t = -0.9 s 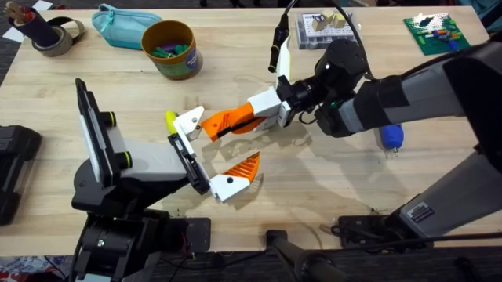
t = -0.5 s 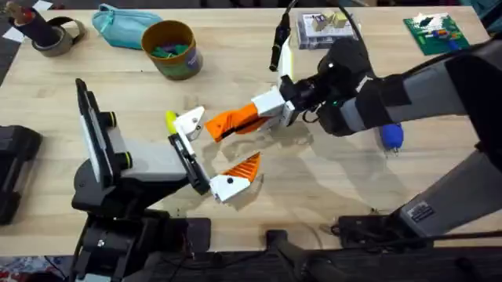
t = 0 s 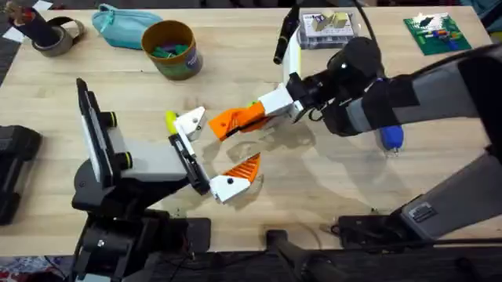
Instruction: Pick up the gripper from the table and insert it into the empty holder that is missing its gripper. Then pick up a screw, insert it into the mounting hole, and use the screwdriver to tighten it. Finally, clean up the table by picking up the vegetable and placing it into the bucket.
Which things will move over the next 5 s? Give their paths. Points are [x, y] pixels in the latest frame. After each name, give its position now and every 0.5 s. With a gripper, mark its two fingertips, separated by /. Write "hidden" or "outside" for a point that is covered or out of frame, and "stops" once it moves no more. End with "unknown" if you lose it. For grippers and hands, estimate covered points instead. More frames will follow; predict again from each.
orange gripper finger: [227, 122] [233, 117] [236, 123] [236, 128] [231, 129] [226, 131] [223, 130] [223, 127] [218, 126] [212, 126] [210, 125]
robot's right gripper: [241, 124]/[241, 124] [248, 119]/[248, 119] [254, 136]/[254, 136] [249, 129]/[249, 129] [241, 135]/[241, 135] [235, 135]/[235, 135] [234, 134]/[234, 134] [233, 131]/[233, 131] [229, 131]/[229, 131] [222, 130]/[222, 130] [217, 127]/[217, 127]

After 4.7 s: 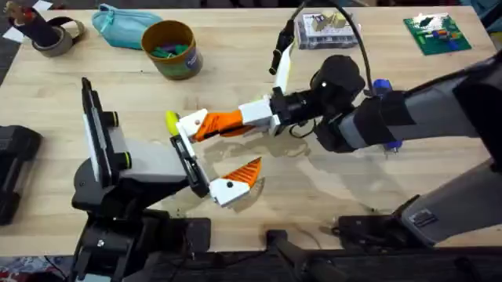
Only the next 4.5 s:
robot's right gripper: [220, 129]/[220, 129] [214, 127]/[214, 127] [213, 126]/[213, 126] [214, 126]/[214, 126] [216, 127]/[216, 127] [217, 127]/[217, 127] [216, 126]/[216, 126] [216, 126]/[216, 126] [212, 114]/[218, 129] [215, 110]/[221, 125]

